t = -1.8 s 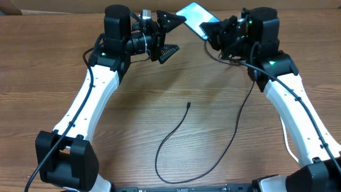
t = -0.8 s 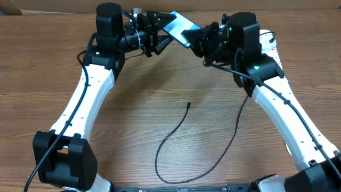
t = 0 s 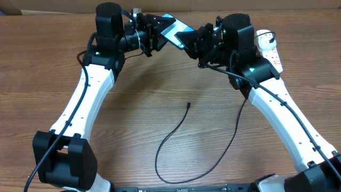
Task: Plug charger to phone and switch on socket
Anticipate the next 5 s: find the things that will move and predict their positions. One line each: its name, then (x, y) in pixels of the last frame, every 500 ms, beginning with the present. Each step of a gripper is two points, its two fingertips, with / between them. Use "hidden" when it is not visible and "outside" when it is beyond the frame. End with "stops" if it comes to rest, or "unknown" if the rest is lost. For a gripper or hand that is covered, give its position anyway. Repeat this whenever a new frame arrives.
blue-screen smartphone: (177, 31) (176, 31) (175, 31) (172, 32) (168, 34) (165, 36) (153, 44) (133, 60) (114, 76) (118, 95) (118, 98)
robot's left gripper: (173, 32)/(174, 23) (174, 31)/(174, 24) (173, 30)/(174, 25) (173, 30)/(173, 26) (173, 28)/(173, 28) (171, 27)/(171, 27) (145, 43)/(145, 43) (149, 60)/(149, 60) (113, 75)/(113, 75) (118, 94)/(118, 93) (118, 94)/(118, 94)
robot's right gripper: (178, 38)/(178, 38) (177, 38)/(177, 38) (175, 38)/(175, 38) (175, 38)/(175, 38) (174, 38)/(174, 41) (166, 31)/(176, 53) (190, 43)/(206, 60) (205, 74)/(228, 84) (199, 81)/(221, 91) (187, 103)/(202, 109) (188, 106)/(198, 110)

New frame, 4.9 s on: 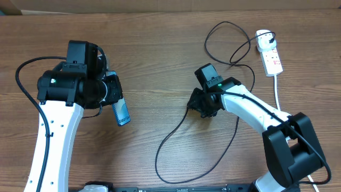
blue-screen smartphone: (118, 98) (118, 98) (119, 97) (119, 96) (119, 96) (119, 96) (119, 96) (119, 95) (120, 92) (131, 75) (137, 63)
robot's left gripper: (118, 94)/(118, 94) (118, 94)/(118, 94) (118, 93)/(118, 93) (118, 92)/(118, 92) (118, 92)/(118, 92) (118, 92)/(118, 92) (118, 92)/(118, 92) (118, 92)/(119, 92) (118, 92)/(119, 92) (135, 66)/(135, 66) (134, 51)/(134, 51)
robot's right gripper: (189, 106)/(199, 110) (187, 106)/(195, 109) (187, 107)/(194, 110) (186, 108)/(191, 110) (187, 108)/(190, 110) (187, 109)/(189, 110) (187, 109)/(189, 110) (187, 110)/(187, 110) (181, 112)/(181, 112) (166, 113)/(166, 113) (162, 114)/(162, 114)

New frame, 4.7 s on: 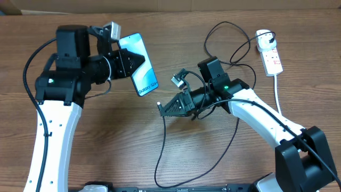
robot's left gripper: (140, 58)/(140, 58) (135, 52)/(135, 52) (139, 52)/(139, 52) (139, 58)/(139, 58) (139, 58)/(139, 58) (139, 59)/(139, 59) (139, 59)/(139, 59) (139, 60)/(139, 60) stops
robot's right gripper: (162, 114)/(162, 114) (160, 110)/(160, 110) (158, 106)/(158, 106) (158, 105)/(158, 105) (158, 104)/(158, 104) (156, 104)/(156, 104) (155, 104)/(155, 104) stops

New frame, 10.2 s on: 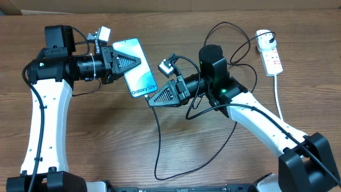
blue-screen smartphone: (135, 68) (134, 68) (134, 68) (134, 68) (134, 67) (133, 66) (132, 66) (130, 66) (126, 65) stops
robot's left gripper: (140, 63)/(140, 63) (139, 63)/(139, 63) (139, 63)/(139, 62) (139, 62)/(139, 62) (139, 62)/(139, 62) (137, 61)/(137, 61) (137, 61)/(137, 61) (135, 61)/(135, 61) (132, 60)/(132, 60) stops
robot's right gripper: (150, 103)/(150, 103) (150, 103)/(150, 103) (152, 101)/(152, 101) (152, 101)/(152, 101) (152, 100)/(152, 100) (149, 100)/(149, 100) (147, 101)/(147, 101) (145, 99)/(145, 99) (145, 97)/(145, 97) (140, 98)/(140, 98) (137, 97)/(137, 97)

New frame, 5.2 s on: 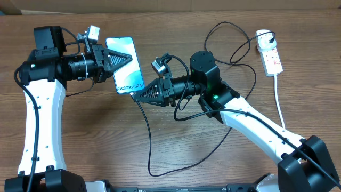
blue-screen smartphone: (125, 65) (125, 65) (125, 66) (125, 66) (124, 64) (123, 61) (120, 57) (111, 51) (101, 53) stops
robot's left gripper: (131, 60)/(131, 60) (131, 60)/(131, 60) (131, 60)/(131, 60) (131, 60)/(131, 60) (131, 59)/(131, 59) (131, 55)/(131, 55) (126, 50)/(126, 50) (110, 42)/(110, 42) (105, 46)/(105, 46) stops
robot's right gripper: (137, 97)/(137, 97) (133, 98)/(133, 98) (132, 97)/(133, 98) (132, 97)/(133, 98) (132, 98)/(132, 98) (133, 94)/(133, 94) (138, 88)/(138, 88) (143, 95)/(143, 95) (170, 98)/(170, 98) (179, 99)/(185, 102) (168, 100)/(176, 104)

